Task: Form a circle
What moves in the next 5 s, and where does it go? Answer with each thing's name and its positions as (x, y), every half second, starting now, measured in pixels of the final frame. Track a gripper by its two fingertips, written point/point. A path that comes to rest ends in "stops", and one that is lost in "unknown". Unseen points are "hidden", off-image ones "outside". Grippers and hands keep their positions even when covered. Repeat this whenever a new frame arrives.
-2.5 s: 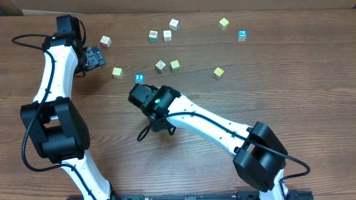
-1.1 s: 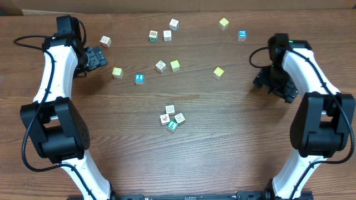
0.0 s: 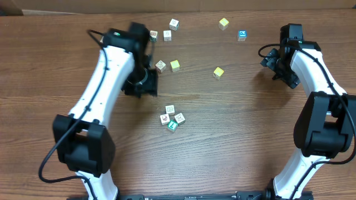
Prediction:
robot's left gripper: (141, 97)/(155, 96) (129, 112)/(145, 111) (139, 117)/(160, 113) (157, 111)/(168, 109) (159, 117)/(173, 116) (154, 120)/(167, 118) (155, 118)/(168, 116) (160, 119)/(171, 117) (160, 120)/(172, 118) (158, 120)/(169, 119) (157, 120)/(167, 119)

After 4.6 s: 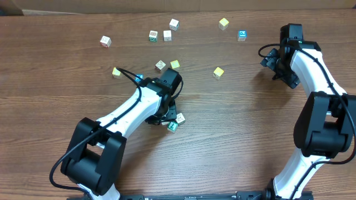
robot's left gripper: (157, 120)/(168, 118) (157, 120)/(167, 119) (157, 120)/(168, 119) (155, 120)/(168, 119) (157, 113)/(169, 112) (168, 114)/(180, 113) (173, 112)/(183, 110) (174, 116)/(184, 114) stops

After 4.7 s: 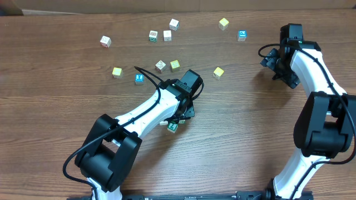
robot's left gripper: (176, 115)/(183, 114) (176, 116)/(183, 115) (174, 117)/(182, 116) (173, 117)/(183, 115) (172, 118)/(182, 116) (172, 113)/(181, 112) (177, 107)/(178, 107) (165, 124)/(165, 124) (165, 128)/(165, 128) (164, 126)/(164, 126) (161, 127)/(161, 127)

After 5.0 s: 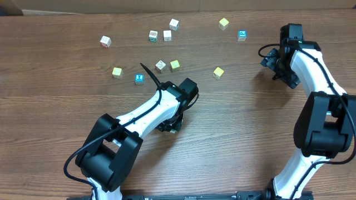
robot's left gripper: (161, 127)/(161, 127) (166, 126)/(166, 126) (161, 133)/(161, 133) (183, 129)/(183, 129) (182, 128)/(182, 128) (182, 127)/(182, 127) (179, 128)/(179, 128) stops

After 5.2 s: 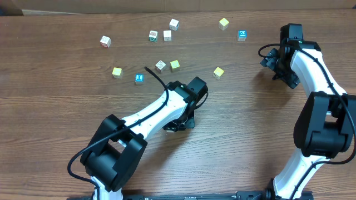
robot's left gripper: (177, 128)/(177, 128) (180, 102)/(180, 102) (157, 115)/(157, 115) (154, 120)/(154, 120) (154, 124)/(154, 124) (163, 113)/(163, 113) (164, 92)/(164, 92) (168, 99)/(168, 99) (170, 96)/(170, 96) (167, 100)/(167, 100) (168, 101)/(168, 101)

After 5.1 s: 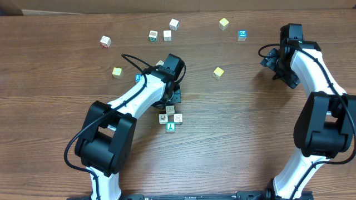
robot's left gripper: (168, 101)/(168, 101) (170, 103)/(170, 103) (170, 103)/(170, 103) (165, 92)/(165, 92) (140, 87)/(140, 87) (125, 92)/(149, 83) stops
robot's right gripper: (269, 66)/(290, 81) (269, 66)/(290, 81) (269, 66)/(290, 81) (269, 66)/(290, 81) (269, 66)/(290, 81) (269, 66)/(290, 81) (269, 66)/(290, 81) (269, 66)/(290, 81) (269, 66)/(290, 81) (269, 66)/(290, 81) (268, 55)/(290, 71)

